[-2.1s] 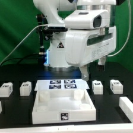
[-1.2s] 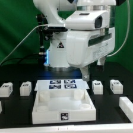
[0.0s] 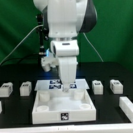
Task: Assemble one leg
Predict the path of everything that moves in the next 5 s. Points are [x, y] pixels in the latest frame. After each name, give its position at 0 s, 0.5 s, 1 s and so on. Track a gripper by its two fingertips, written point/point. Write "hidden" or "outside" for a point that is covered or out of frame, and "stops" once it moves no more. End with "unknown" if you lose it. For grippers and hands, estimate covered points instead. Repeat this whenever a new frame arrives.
white square tabletop: [64, 107] [64, 107] [65, 107] [70, 110] [83, 113] [98, 114] stops
gripper: [64, 94]/[61, 87] [61, 100]/[60, 93] [60, 97]/[60, 96] [60, 97]/[60, 96] [81, 102]/[81, 101] [93, 105]/[93, 104] [94, 108]/[91, 101] [95, 109]/[90, 99] [95, 103]/[95, 94] [110, 86]/[125, 81] [111, 84]/[130, 82]

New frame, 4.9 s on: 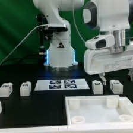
white table leg with tags: [117, 86] [117, 86] [117, 86] [117, 86] [118, 86] [119, 86] [119, 86] [121, 79] [125, 61] [128, 58] [130, 53]
gripper: [109, 85]/[128, 82] [110, 84]/[128, 82] [111, 83]/[129, 84] [113, 83]/[130, 84] [111, 85]/[128, 86] [116, 86]/[123, 86] [116, 86]/[123, 86] [118, 83]/[126, 83] [119, 58]/[128, 57] [126, 55]/outside [126, 54]/outside

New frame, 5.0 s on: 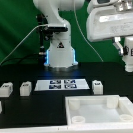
white square tabletop: [98, 114] [98, 114] [98, 114] [98, 114] [98, 114] [98, 114] [98, 114] [98, 114] [96, 113] stops
white table leg with tags: [130, 53] [130, 61] [132, 81] [129, 84] [127, 88] [124, 94] [128, 99] [127, 99] [123, 100] [126, 104] [126, 104]
gripper: [126, 54]/outside [124, 67]/outside [129, 81]/outside [130, 83]/outside [128, 85]/outside [118, 96]/[129, 94] [122, 101]/outside [124, 100]/outside [117, 103]/[128, 101] [120, 107]/[130, 106] [114, 109]/outside

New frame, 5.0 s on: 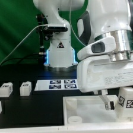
white square tabletop: [96, 114] [96, 114] [96, 114] [96, 114] [96, 114] [98, 114] [98, 113] [98, 111] [97, 112] [97, 113] [98, 113]
gripper: [114, 109]/outside [113, 109]/outside [113, 109]/outside [110, 101]/outside [118, 103]/outside [123, 102]/outside [123, 100]/outside [129, 100]/outside [128, 98]/outside [118, 98]/outside [120, 101]/outside

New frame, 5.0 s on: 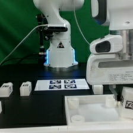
gripper: [120, 101]/outside [122, 101]/outside [125, 102]/outside [129, 101]/outside [121, 100]/outside [117, 103]/outside [120, 103]/outside [123, 102]/outside [131, 103]/[132, 107] [127, 101]/outside [115, 104]/outside

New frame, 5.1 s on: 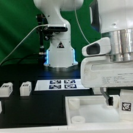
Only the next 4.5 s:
white table leg with tags: [127, 105] [127, 105] [126, 106] [126, 106] [127, 106] [127, 106] [126, 106] [124, 106] [123, 106] [121, 106]
gripper: [114, 105]/outside [120, 105]/[132, 106] [125, 105]/[128, 109] [128, 106]/[126, 113] [122, 104]/outside [114, 105]/outside [120, 106]/[132, 107] [124, 105]/[131, 109] [126, 106]/[125, 111] [125, 104]/[123, 113]

